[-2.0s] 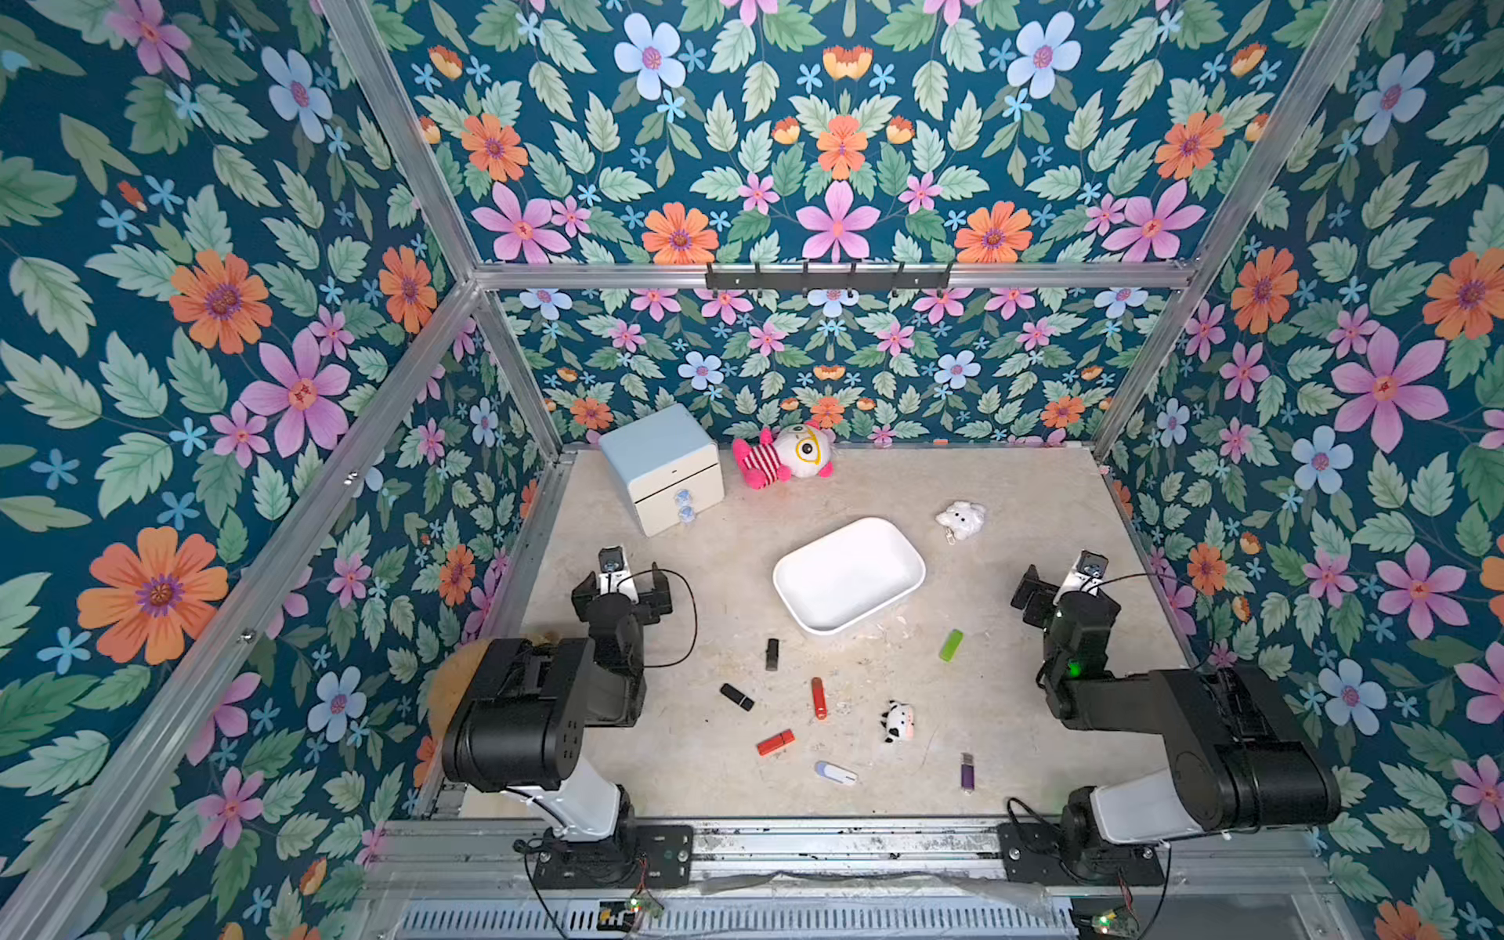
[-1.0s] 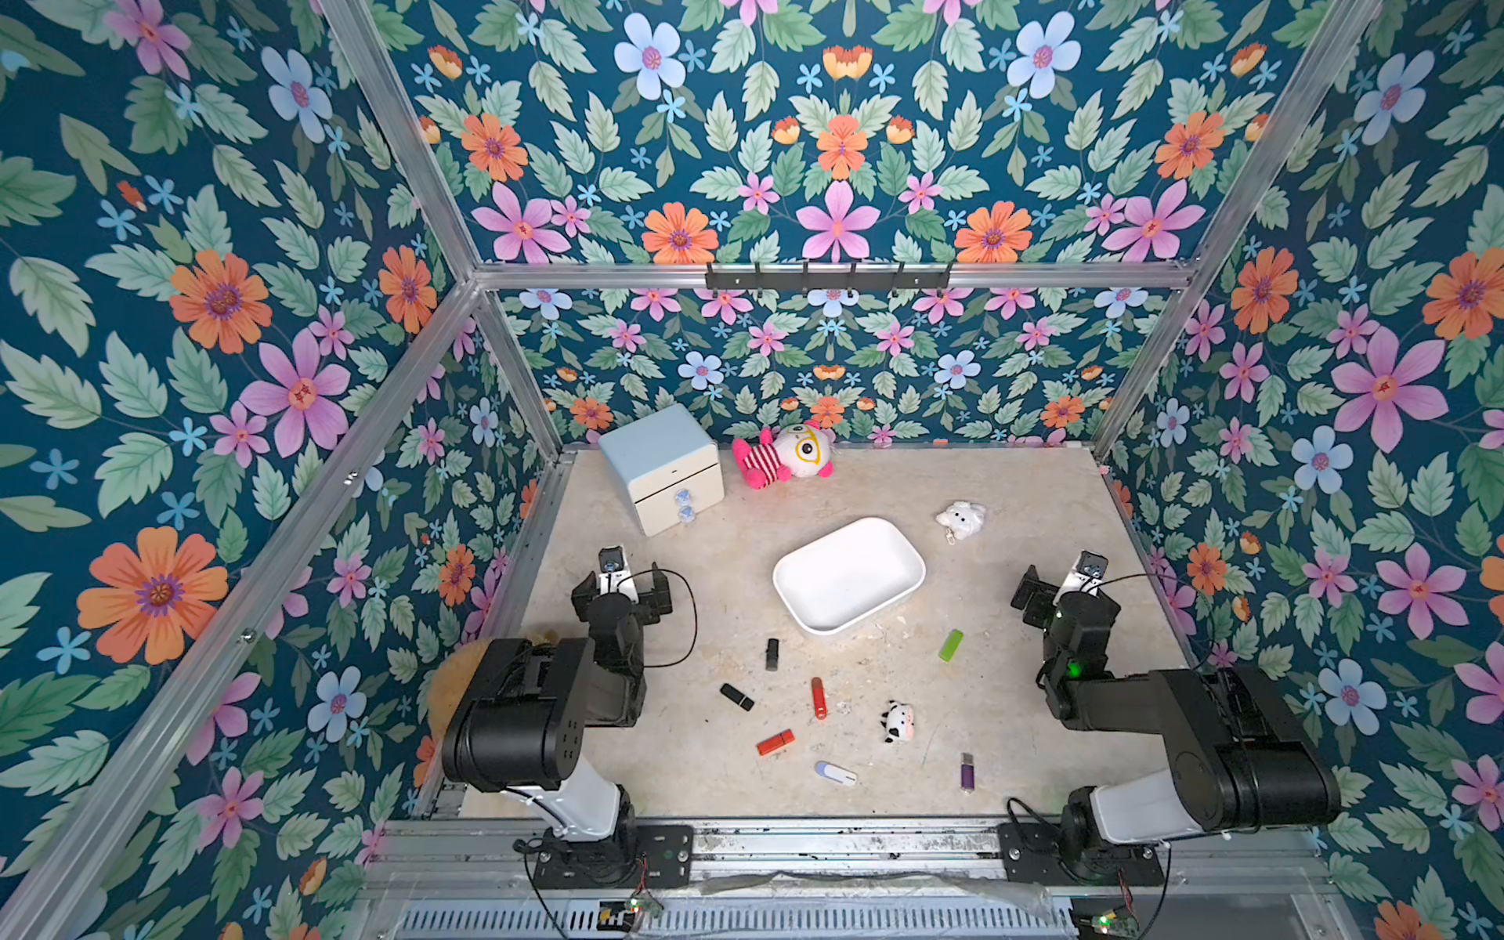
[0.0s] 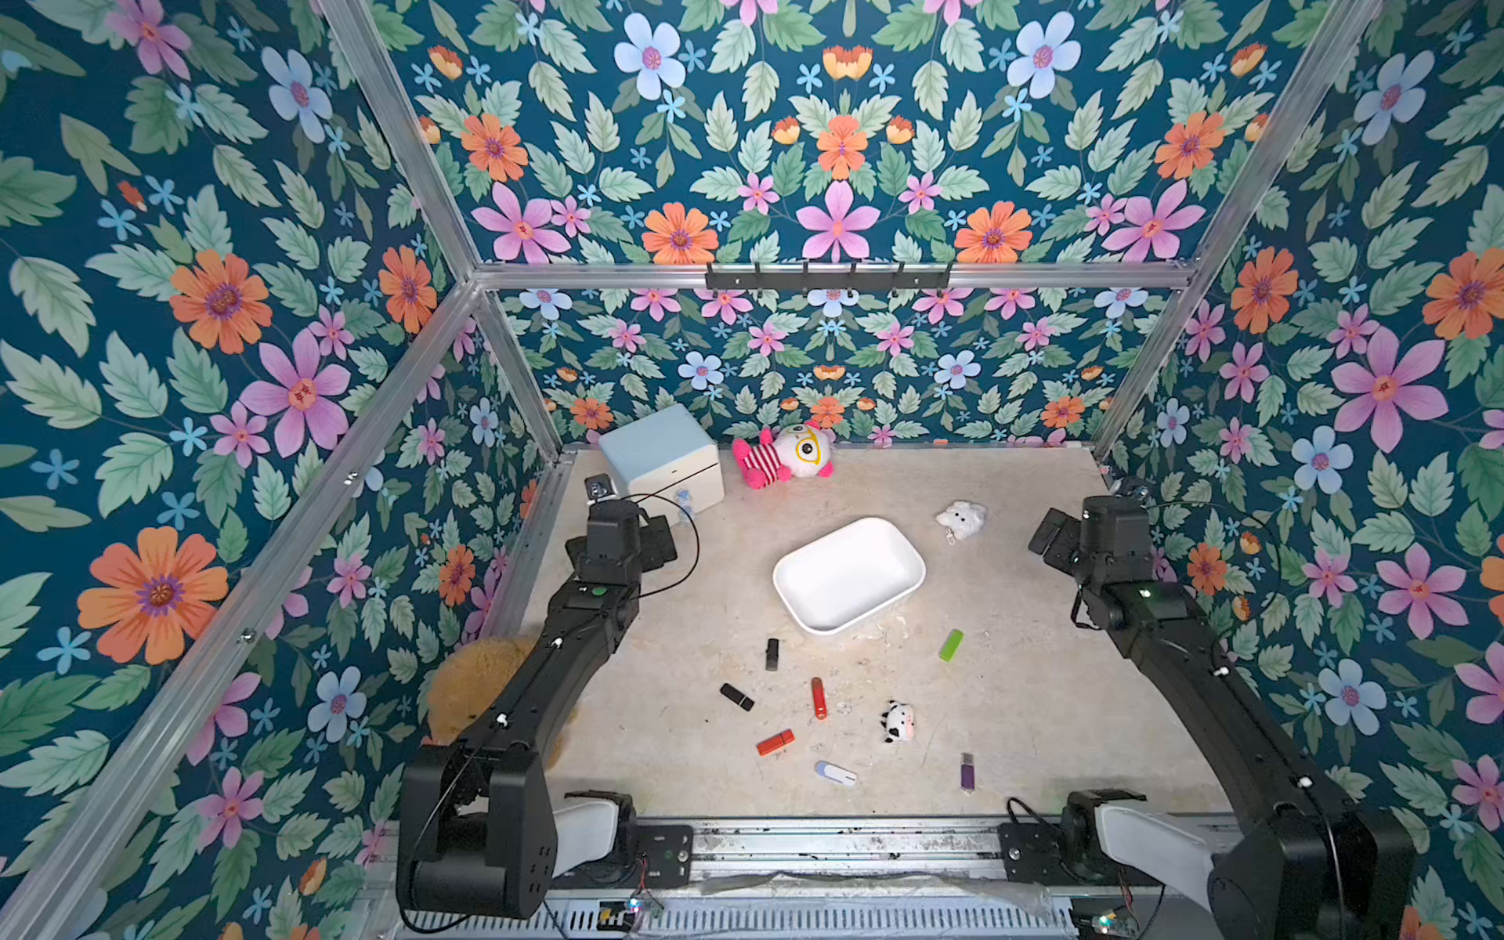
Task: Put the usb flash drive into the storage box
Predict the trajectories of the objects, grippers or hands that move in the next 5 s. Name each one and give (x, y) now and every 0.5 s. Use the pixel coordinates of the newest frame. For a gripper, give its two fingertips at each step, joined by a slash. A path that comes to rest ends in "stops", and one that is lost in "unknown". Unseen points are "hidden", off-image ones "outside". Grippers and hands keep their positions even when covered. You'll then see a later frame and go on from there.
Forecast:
robot's left gripper: (594, 540)/(652, 524) (627, 640)/(674, 619) (641, 653)/(688, 632) (645, 661)/(693, 641) (652, 671)/(701, 652) (665, 683)/(715, 669) (687, 684)/(737, 675) (699, 697)/(747, 692) (706, 705)/(736, 701) (718, 705)/(731, 703) (719, 707)/(729, 705)
robot's right gripper: (1049, 522)/(1108, 550) (972, 625)/(1018, 644) (941, 643)/(975, 657) (940, 649)/(967, 658) stops

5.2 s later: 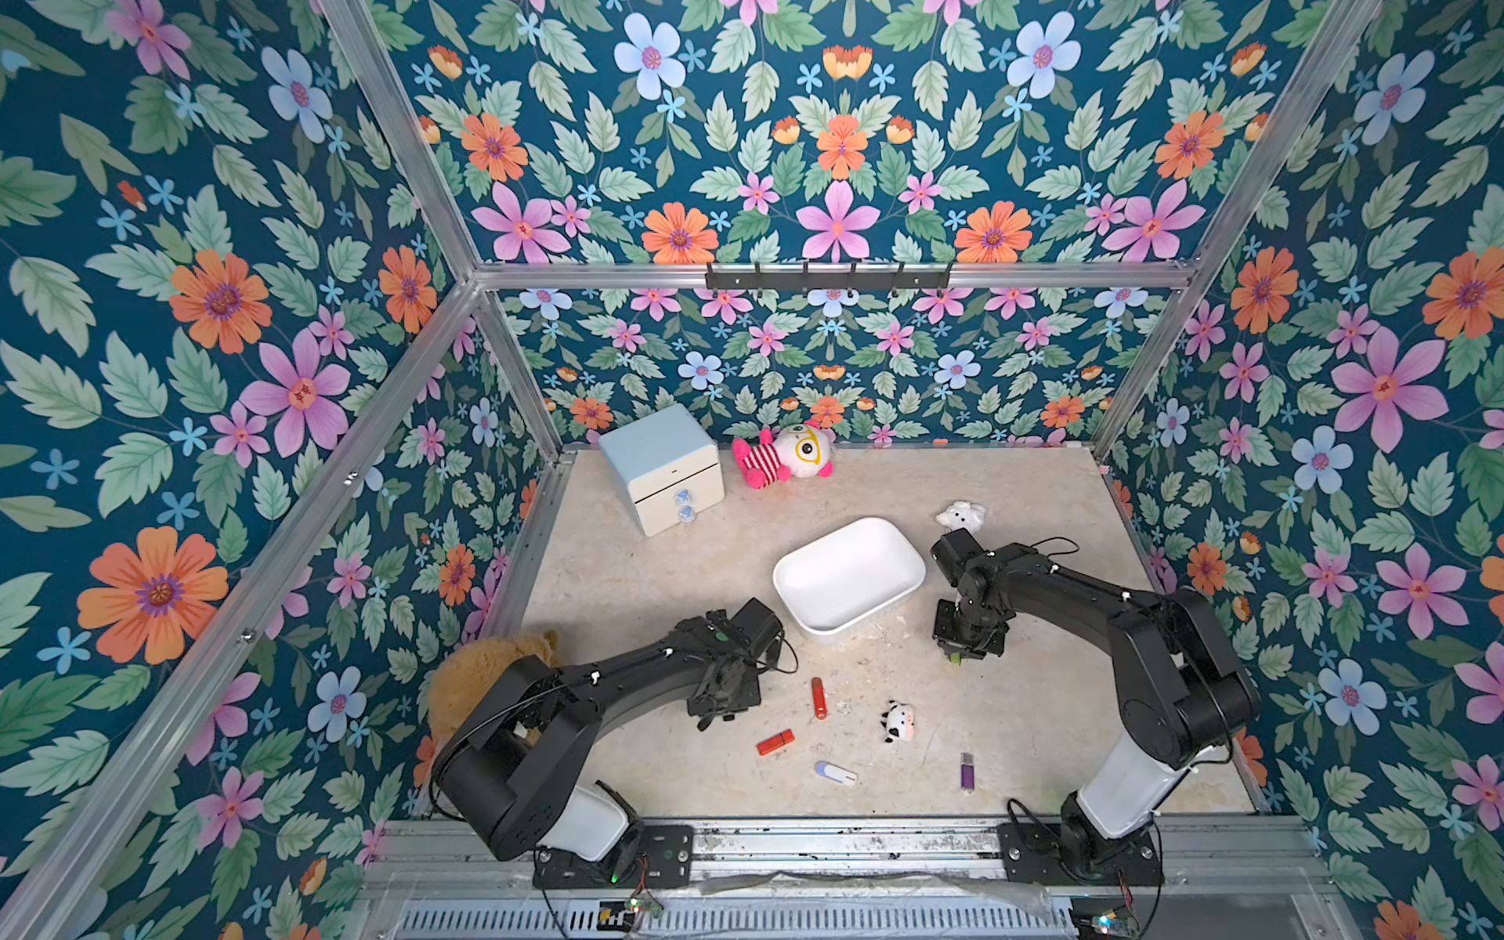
green usb flash drive: (956, 646) (943, 589) (902, 559) (888, 562) stops
black usb flash drive: (729, 707) (725, 699) (718, 684) (710, 681) (707, 681) (710, 667) (729, 626) (769, 577) (812, 568) (815, 586) (813, 590)
robot's left gripper: (720, 704)/(731, 703) (722, 688)/(733, 687) (711, 674)/(722, 673) (702, 672)/(712, 671) (700, 673)/(711, 672) (705, 662)/(715, 660) (718, 613)/(729, 612) (768, 561)/(779, 561) (813, 561)/(822, 562) (815, 582)/(824, 583) (811, 586)/(820, 588)
robot's right gripper: (949, 651)/(958, 654) (944, 580)/(954, 582) (896, 560)/(905, 561) (876, 567)/(885, 567) (882, 572)/(890, 572) (880, 574)/(897, 572) (880, 552)/(904, 550) (941, 544)/(974, 546) (980, 587)/(1020, 596) (979, 606)/(1018, 617) (978, 620)/(1017, 631)

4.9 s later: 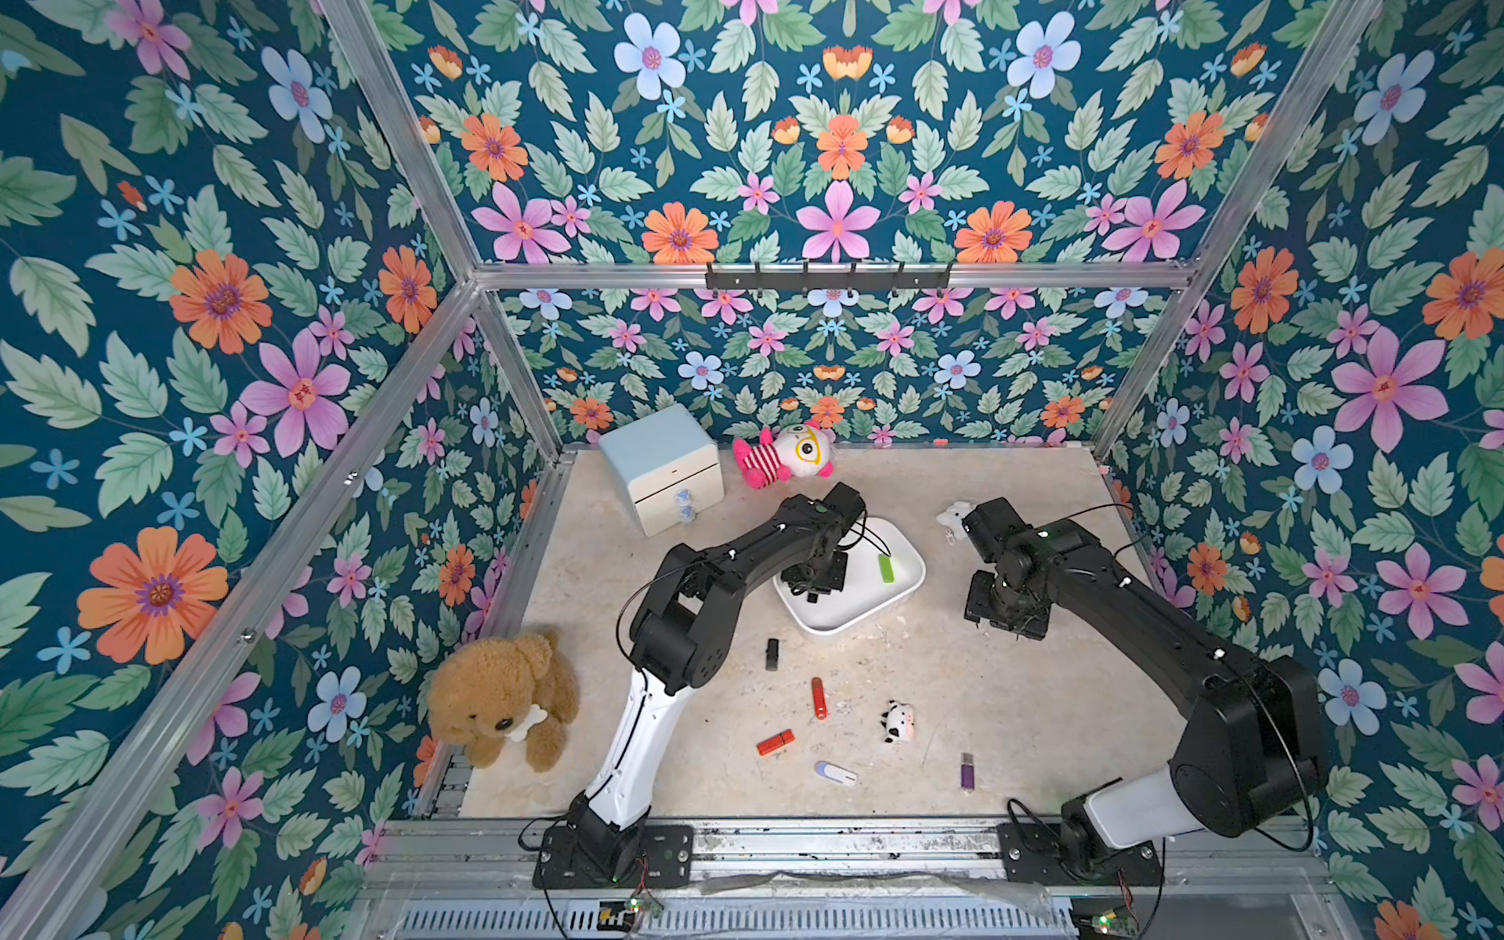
robot's left gripper: (811, 586)/(820, 587) (808, 582)/(824, 585) (802, 551)/(827, 554) (760, 596)/(787, 599) (743, 618)/(772, 621) (739, 629)/(767, 631) (746, 638)/(773, 640) (752, 649)/(779, 651) (753, 654)/(779, 656) stops
robot's right gripper: (978, 617)/(1016, 628) (970, 633)/(1010, 643) (957, 680)/(998, 690) (950, 731)/(989, 739) (950, 761)/(982, 768) (948, 767)/(974, 774) (951, 769)/(964, 773) stops

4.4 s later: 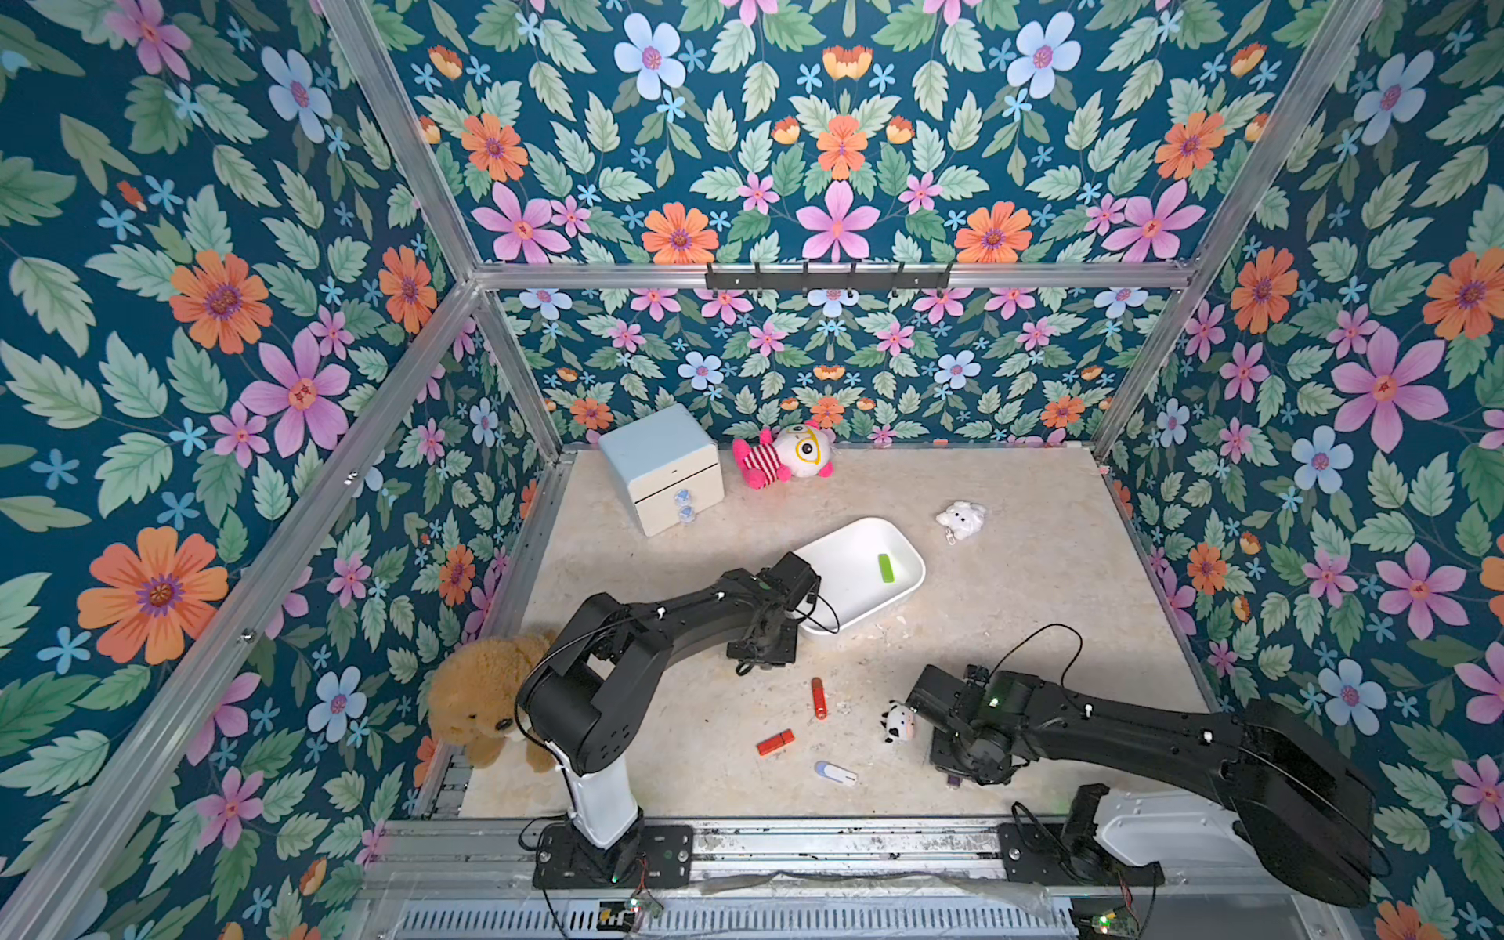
purple usb flash drive: (956, 771) (965, 753) (973, 734) (953, 660) (911, 595) (880, 567) (871, 569) stops
robot's left gripper: (760, 656)/(775, 657) (762, 658)/(768, 658) (762, 656)/(770, 656) (759, 657)/(768, 658) (755, 652)/(764, 653) (742, 639)/(752, 639) (730, 639)/(740, 639) (728, 638)/(738, 638) (734, 621)/(743, 621) (751, 585)/(760, 585) (803, 559)/(812, 560)
robot's right gripper: (954, 771)/(964, 773) (957, 771)/(967, 773) (969, 738)/(979, 741) (952, 641)/(963, 643) (906, 591)/(915, 591) (875, 559)/(883, 559) (867, 564)/(874, 564) (865, 566)/(872, 566) (859, 565)/(879, 565) (872, 523)/(899, 523) (942, 581)/(983, 590)

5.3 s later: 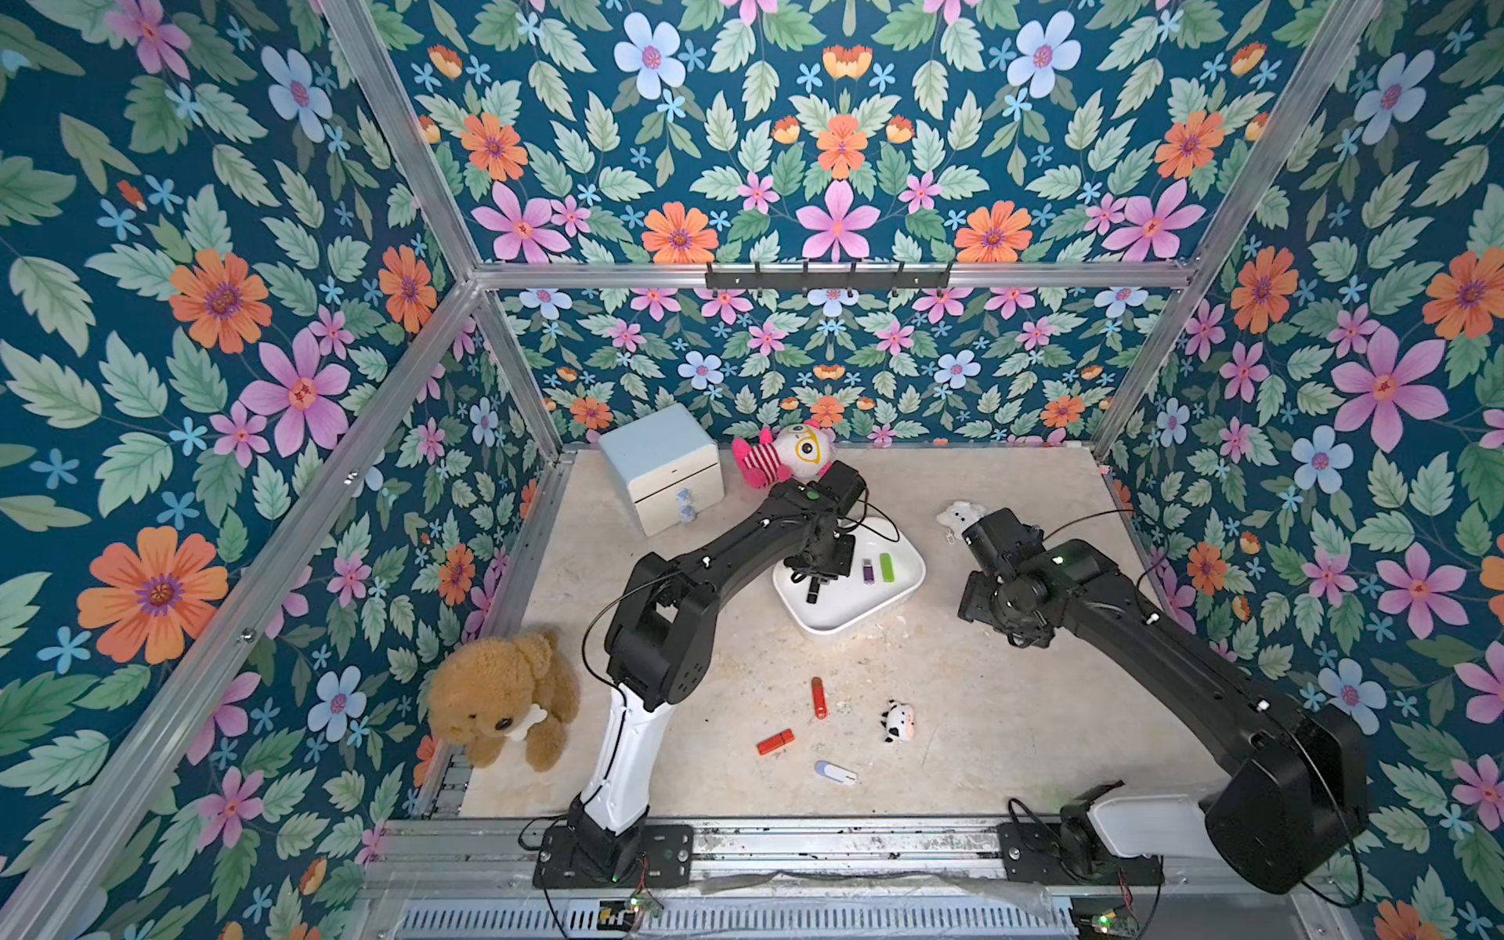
robot's left gripper: (823, 569)/(832, 570) (831, 581)/(839, 582) (835, 584)/(843, 586) (831, 570)/(854, 574) (776, 563)/(805, 566) (704, 629)/(743, 628) (669, 668)/(714, 662) (665, 691)/(712, 682) stops
robot's right gripper: (972, 609)/(1019, 626) (969, 634)/(1017, 652) (970, 642)/(1018, 659) (968, 645)/(1017, 662) (916, 664)/(965, 669) (836, 675)/(881, 671) (805, 686)/(848, 681) (802, 691)/(840, 687) (802, 696)/(831, 693) stops

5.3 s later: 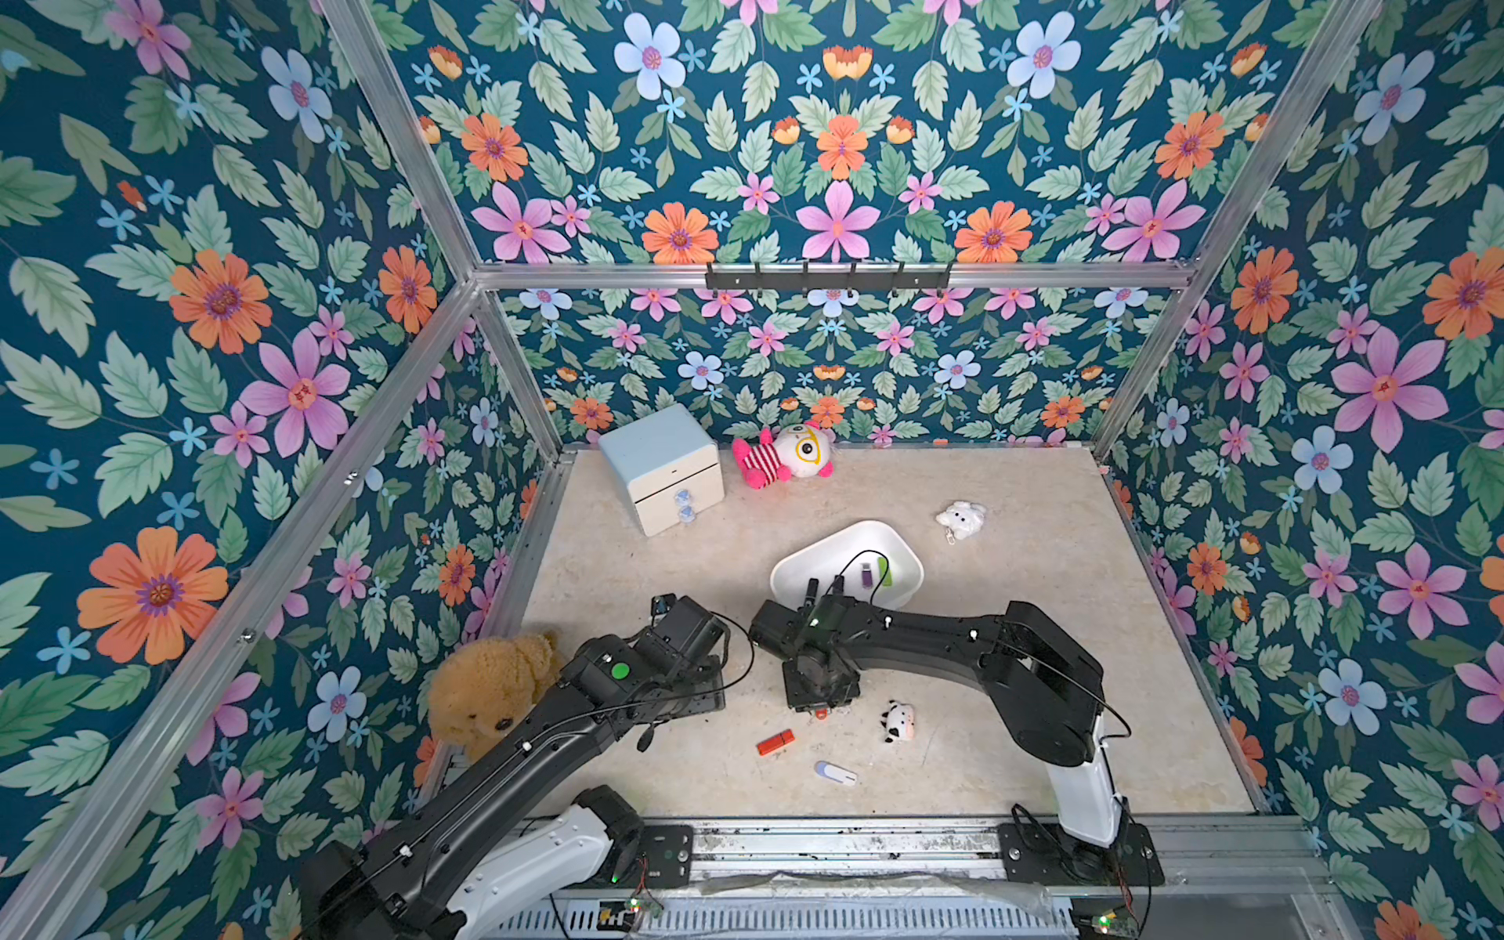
robot's left gripper: (667, 695)/(715, 686) (668, 695)/(716, 687) (671, 692)/(718, 684) (672, 690)/(719, 682) (674, 689)/(721, 682) (677, 688)/(723, 681) (679, 688)/(726, 681) (679, 690)/(726, 683) (678, 701)/(724, 694) (683, 713)/(727, 707) (701, 722)/(745, 722)
robot's right gripper: (807, 702)/(828, 699) (806, 703)/(830, 699) (805, 691)/(845, 686) (783, 648)/(828, 645) (786, 641)/(829, 634) (801, 688)/(838, 683) (804, 699)/(830, 696) (808, 702)/(826, 700) (815, 702)/(819, 702) (816, 702)/(823, 701) (856, 676)/(864, 676)

